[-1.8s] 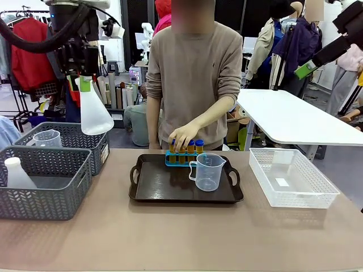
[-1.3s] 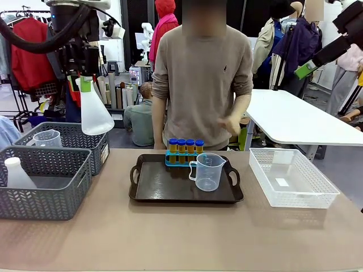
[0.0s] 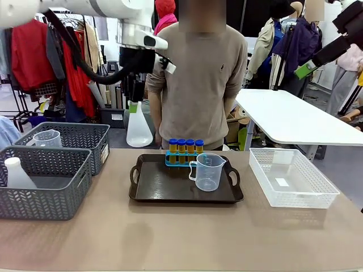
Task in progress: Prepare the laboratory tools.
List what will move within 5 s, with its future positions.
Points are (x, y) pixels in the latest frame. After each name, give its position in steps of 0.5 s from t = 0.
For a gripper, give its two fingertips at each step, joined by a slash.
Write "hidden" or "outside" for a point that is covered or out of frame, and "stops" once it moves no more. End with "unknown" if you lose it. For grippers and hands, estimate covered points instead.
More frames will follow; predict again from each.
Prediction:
white conical flask: (138, 127) (159, 138) (164, 148) (165, 158) (166, 166) (166, 168) (165, 170) stops
robot's left gripper: (135, 118)/(132, 114) (154, 132)/(153, 127) (160, 138)/(159, 133) (160, 146)/(160, 142) (161, 158)/(161, 153) (162, 159)/(162, 155) (162, 161)/(162, 157) (163, 161)/(163, 153) (164, 157)/(163, 147) stops

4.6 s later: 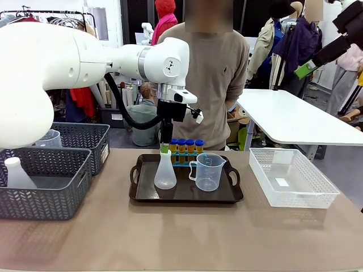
robot's left gripper: (164, 155)/(164, 146) (164, 156)/(164, 146) (159, 136)/(155, 127) (147, 110)/(140, 102) (139, 88)/(129, 80) (124, 77)/(119, 66) (122, 71)/(118, 61) (127, 68)/(123, 57) stops

